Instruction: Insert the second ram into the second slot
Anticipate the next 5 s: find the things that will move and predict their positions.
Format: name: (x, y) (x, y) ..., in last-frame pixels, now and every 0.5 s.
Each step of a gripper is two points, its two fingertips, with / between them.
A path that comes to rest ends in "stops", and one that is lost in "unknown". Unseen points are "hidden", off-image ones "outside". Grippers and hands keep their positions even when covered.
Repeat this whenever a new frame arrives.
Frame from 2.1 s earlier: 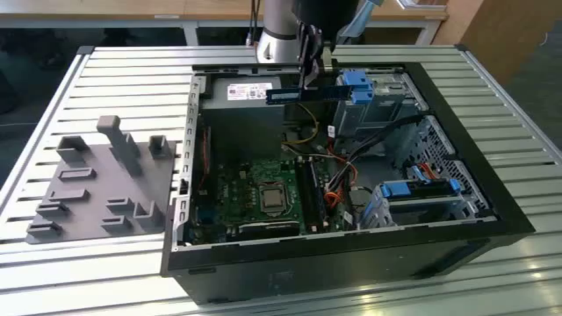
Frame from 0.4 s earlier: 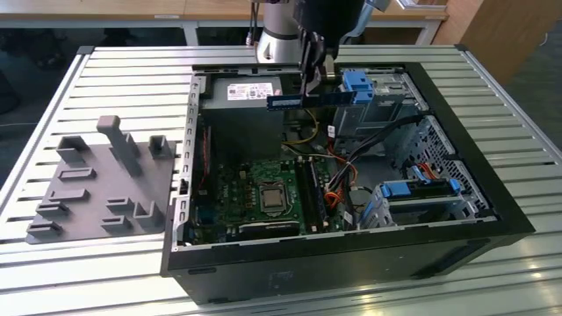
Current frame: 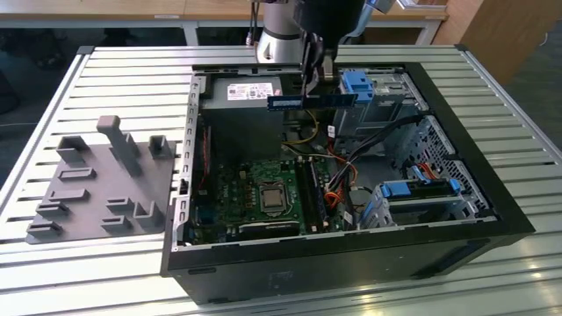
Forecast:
blue RAM stick: (311, 102) (312, 104) (313, 105) (313, 106) (313, 108) (313, 109) (313, 110) (313, 112) (313, 114) stops
gripper: (309, 104)/(309, 106) (309, 105)/(310, 107) (310, 107)/(310, 109) (310, 108)/(310, 110) (310, 109)/(309, 111) (310, 110)/(309, 112) (310, 111)/(309, 113) (310, 113)/(309, 114) (309, 114)/(308, 115) (310, 115)/(308, 117) (310, 118)/(309, 120)

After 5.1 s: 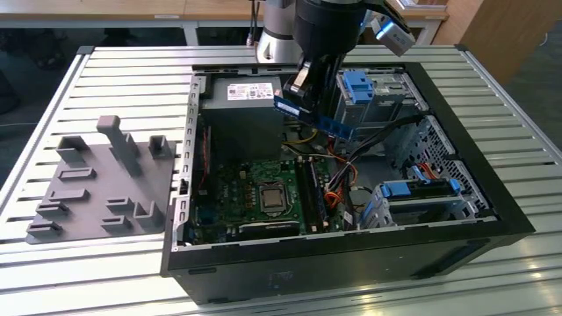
blue RAM stick: (313, 118) (313, 119) (312, 122) (312, 125) (311, 127) (310, 129) (310, 131) (309, 134) (309, 138) (308, 141) (308, 145)
gripper: (310, 119)/(309, 120) (310, 120)/(308, 122) (309, 122)/(307, 123) (309, 123)/(307, 125) (309, 125)/(306, 126) (308, 127)/(306, 127) (308, 128)/(306, 129) (308, 130)/(305, 130) (307, 132)/(305, 132) (307, 134)/(304, 134) (306, 137)/(304, 138)

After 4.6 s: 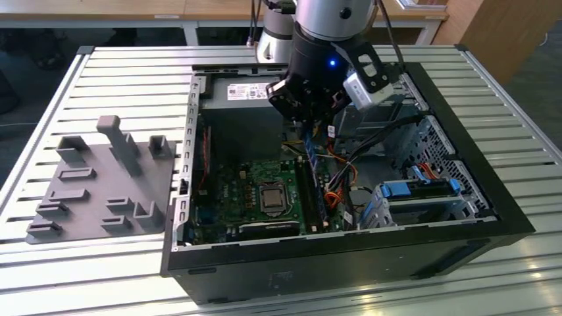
blue RAM stick: (308, 141) (308, 147) (308, 152) (308, 157) (309, 162) (310, 166) (311, 171) (311, 173) (311, 175) stops
gripper: (307, 135)/(304, 135) (306, 138)/(304, 138) (306, 144)/(304, 144) (307, 149)/(304, 149) (307, 152)/(304, 152) (307, 155)/(304, 155) (307, 160)/(304, 160) (307, 161)/(304, 161) (306, 164)/(304, 164) stops

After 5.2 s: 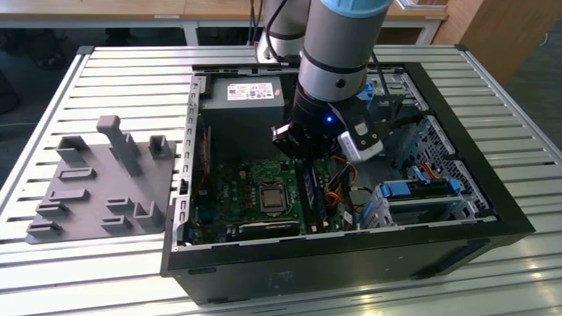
blue RAM stick: (312, 180) (312, 182) (312, 183) (312, 184) (312, 185) (312, 186) (312, 187) stops
gripper: (307, 169)/(305, 169) (308, 172)/(305, 172) (307, 172)/(305, 172) (307, 174)/(305, 174) (309, 176)/(306, 176) (309, 176)/(306, 176) (309, 177)/(307, 177) (309, 179)/(307, 179) stops

